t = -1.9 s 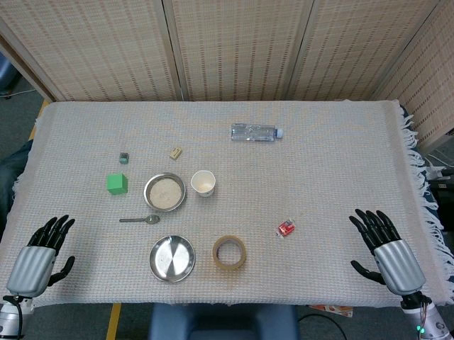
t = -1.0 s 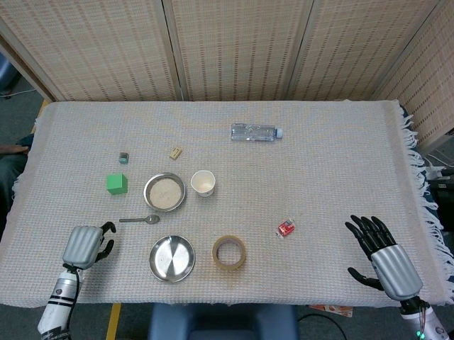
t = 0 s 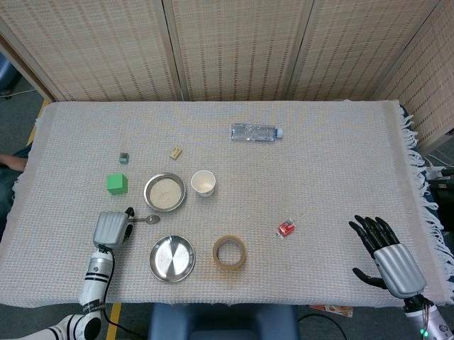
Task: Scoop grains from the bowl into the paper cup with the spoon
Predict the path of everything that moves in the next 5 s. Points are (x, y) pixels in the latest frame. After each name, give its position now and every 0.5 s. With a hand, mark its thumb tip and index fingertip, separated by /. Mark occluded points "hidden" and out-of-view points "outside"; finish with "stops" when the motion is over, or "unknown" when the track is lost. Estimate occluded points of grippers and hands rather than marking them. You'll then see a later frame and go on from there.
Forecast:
metal spoon: (140, 220) (140, 220) (140, 222) (137, 221) (130, 209) (134, 194) (143, 186) (146, 186) (149, 188) (150, 191) (150, 193)
left robot hand: (131, 225)/(133, 215) (134, 224)/(135, 217) (133, 225)/(134, 218) (131, 223)/(131, 216) (123, 212)/(123, 204) (131, 196)/(130, 189) (145, 188)/(144, 181) (150, 188)/(150, 181) (152, 190)/(155, 184) (155, 193)/(157, 188) (155, 195)/(158, 189)
right robot hand: (353, 269)/(349, 222) (355, 268)/(350, 222) (354, 269)/(350, 222) (354, 269)/(350, 222) (355, 270)/(349, 224) (356, 273)/(349, 226) (357, 274)/(350, 227) (356, 277)/(349, 229) (354, 280)/(346, 233) stops

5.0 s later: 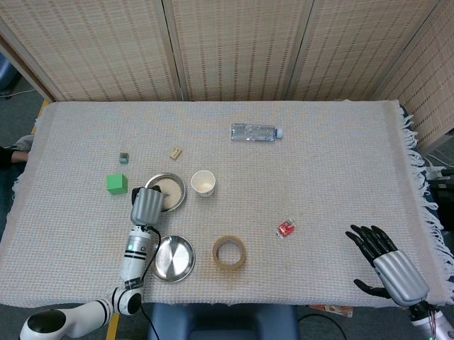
metal spoon: (150, 193) (149, 191) (147, 191) (147, 193) (151, 190) (168, 184) (176, 180) (184, 178) (190, 175) stops
left robot hand: (155, 195)/(158, 189) (151, 193)/(152, 186) (148, 192)/(148, 184) (143, 195)/(144, 187) (145, 192)/(146, 184) (160, 187)/(162, 180) (172, 182)/(174, 175) (184, 178)/(185, 171) (191, 175)/(193, 167) (192, 175)/(195, 166) (192, 176)/(198, 170)

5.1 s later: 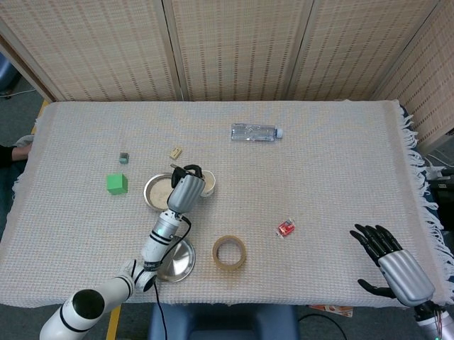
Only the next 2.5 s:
metal spoon: (188, 174) (183, 179) (170, 218) (169, 259) stops
left robot hand: (192, 176)/(199, 171) (185, 180)/(188, 172) (165, 217)/(169, 206) (166, 258)/(169, 247) (164, 261)/(173, 241) (128, 262)/(133, 229)
right robot hand: (358, 280)/(350, 232) (358, 281)/(350, 232) (356, 284)/(347, 235) (355, 289)/(344, 240) (355, 290)/(344, 241) (357, 285)/(348, 236)

